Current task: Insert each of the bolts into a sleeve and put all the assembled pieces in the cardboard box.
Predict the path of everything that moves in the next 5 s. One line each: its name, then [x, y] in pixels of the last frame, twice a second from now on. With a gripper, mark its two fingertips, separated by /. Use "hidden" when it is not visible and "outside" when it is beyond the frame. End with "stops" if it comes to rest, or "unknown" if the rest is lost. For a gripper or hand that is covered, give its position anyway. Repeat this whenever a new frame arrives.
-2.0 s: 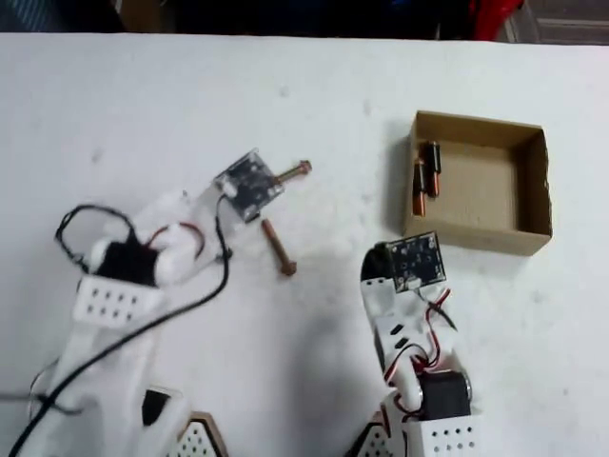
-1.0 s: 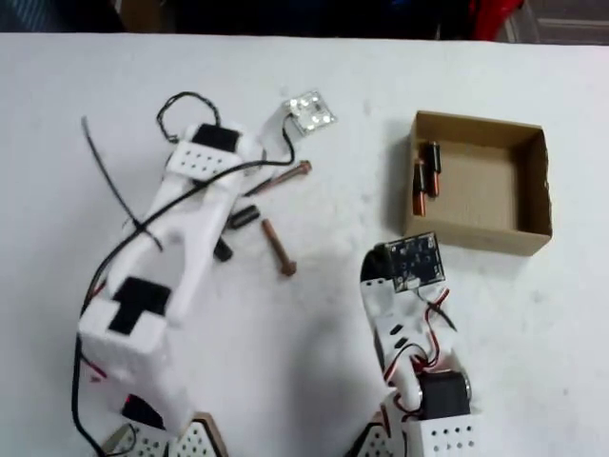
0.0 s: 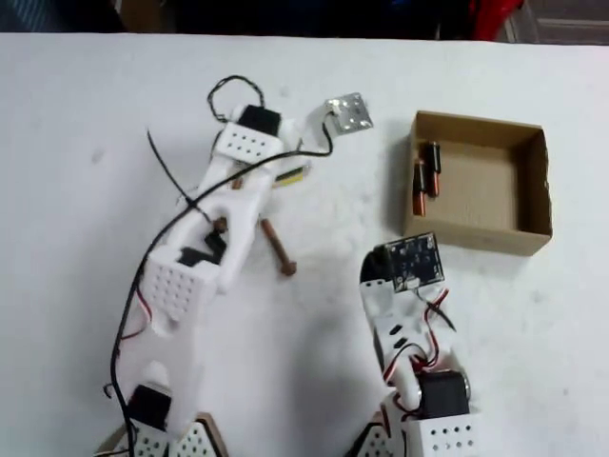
copper-colored bolt: [283, 177] hidden hidden hidden hidden hidden hidden hidden hidden hidden [240, 171]
black sleeve: [382, 259] [382, 259] [382, 259] [381, 260] [373, 262] [359, 261] [349, 256] [338, 250] [327, 243] [309, 241] [288, 245]
left gripper: [270, 159]/[284, 184] [274, 165]/[284, 184] [278, 171]/[285, 185] [278, 172]/[284, 181] [275, 155]/[281, 164] [272, 129]/[279, 137] [263, 121]/[271, 129] [248, 134]/[259, 142] [234, 147]/[247, 156] [226, 156]/[242, 165] [226, 157]/[246, 166]
right gripper: [369, 255]/[390, 249] [369, 255]/[390, 249] [369, 255]/[390, 249] [369, 256]/[390, 250] [361, 257]/[382, 251] [347, 257]/[368, 249] [337, 251]/[358, 244] [326, 244]/[346, 236] [314, 237]/[334, 228] [297, 235]/[317, 225] [275, 239]/[296, 228]

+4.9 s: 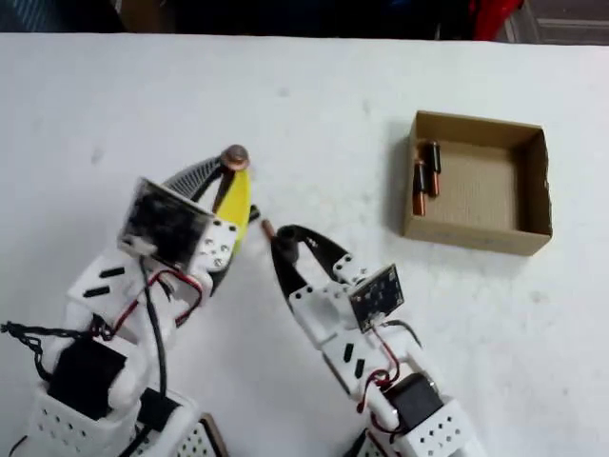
copper-colored bolt: [240, 170] [243, 172] [261, 177] [269, 175] [279, 183] [285, 188] [285, 189] [287, 195] [291, 203] [295, 210] [299, 216]
black sleeve: [288, 245] [288, 245] [288, 245] [288, 245] [291, 242] [293, 240] [293, 240] [293, 240] [295, 240] [298, 238] [301, 235]
left gripper: [226, 158]/[245, 168] [226, 155]/[248, 162] [245, 159]/[266, 166] [252, 150]/[274, 155] [261, 159]/[283, 164] [268, 165]/[290, 169] [269, 167]/[290, 171] [271, 173]/[293, 177] [276, 183]/[296, 187] [280, 191]/[301, 196] [285, 199]/[305, 204]
right gripper: [275, 239]/[296, 228] [275, 239]/[296, 228] [275, 239]/[296, 228] [275, 240]/[296, 229] [278, 237]/[299, 226] [281, 234]/[302, 224] [280, 235]/[301, 224] [280, 235]/[301, 224] [283, 234]/[304, 225] [287, 232]/[308, 223] [291, 230]/[312, 221]

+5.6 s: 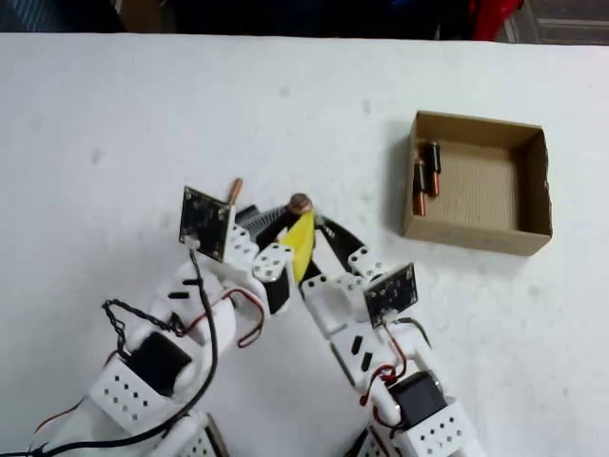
copper-colored bolt: [304, 224] [309, 225] [317, 225] [324, 224] [324, 224] [338, 224] [361, 224] [385, 224] [416, 204] [453, 172] hidden
black sleeve: [304, 231] [310, 229] [317, 227] [324, 227] [324, 227] [338, 227] [361, 227] [385, 227] hidden hidden hidden
left gripper: [290, 208]/[311, 213] [281, 199]/[315, 207] [262, 183]/[309, 193] [183, 170]/[208, 174] [126, 200]/[133, 202] [122, 231]/[128, 232] [136, 250]/[142, 252] [150, 270]/[156, 271] [157, 281]/[164, 282] [161, 285]/[168, 287] [162, 286]/[168, 288]
right gripper: [296, 228]/[317, 218] [300, 225]/[321, 216] [305, 222]/[327, 213] [311, 217]/[334, 209] [311, 217]/[334, 209] [325, 217]/[348, 209] [348, 216]/[373, 209] [371, 215]/[397, 209] [405, 196]/[429, 193] [447, 167]/[466, 167] [453, 170]/[470, 172]

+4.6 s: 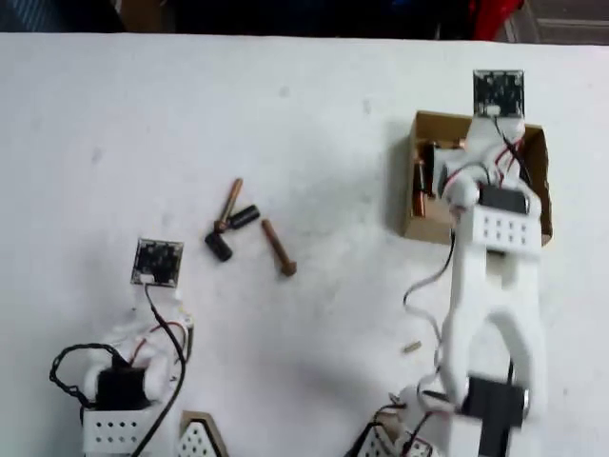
copper-colored bolt: [461, 166] hidden [449, 185] [449, 185] hidden hidden [449, 185] stops
left gripper: [162, 286]/[168, 288] [162, 286]/[168, 288] [162, 286]/[168, 288] [162, 286]/[168, 288] [158, 286]/[164, 287] [138, 286]/[144, 286] [123, 286]/[130, 286] stops
right gripper: [455, 161]/[474, 162] [452, 172]/[469, 174] [448, 173]/[479, 176] [446, 157]/[477, 160] [410, 144]/[441, 140] [317, 181]/[343, 168] [246, 218]/[268, 200] [219, 245]/[240, 225] [215, 250]/[236, 230] [213, 256]/[233, 237] [214, 252]/[227, 242]

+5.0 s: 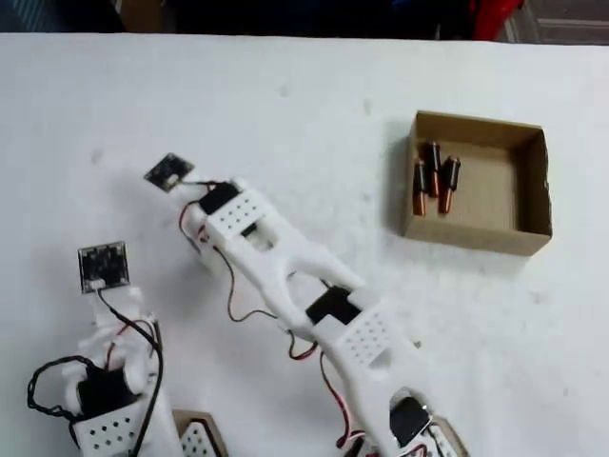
black sleeve: hidden hidden hidden hidden [337, 247] [336, 246] [338, 244] [339, 241] hidden hidden [360, 259]
right gripper: [214, 252]/[227, 242] [230, 244]/[244, 233] [266, 247]/[280, 237] [302, 250]/[316, 241] [330, 252]/[345, 243] [328, 250]/[344, 241] [330, 248]/[345, 238] [331, 245]/[346, 235] [350, 211]/[367, 200] [355, 219]/[374, 207] [350, 256]/[370, 243]

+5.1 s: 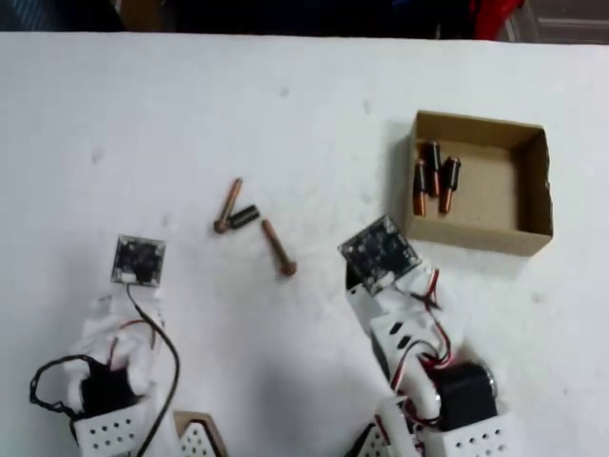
copper-colored bolt: [228, 206] [228, 206] [228, 206] [228, 206] [228, 206] [228, 206] [228, 206] [217, 203] [206, 201] [195, 199] [182, 201]
black sleeve: [360, 259] [374, 259] [374, 264] stops
left gripper: [128, 282]/[134, 284] [125, 272]/[131, 274] [112, 250]/[119, 252] [153, 217]/[161, 221] [192, 204]/[203, 210] [204, 194]/[224, 208] [215, 201]/[239, 217] [206, 201]/[224, 215] [196, 202]/[209, 213] [187, 202]/[194, 210] [172, 204]/[180, 214]
right gripper: [349, 264]/[369, 250] [363, 260]/[383, 250] [363, 264]/[383, 254] [368, 261]/[389, 252] stops

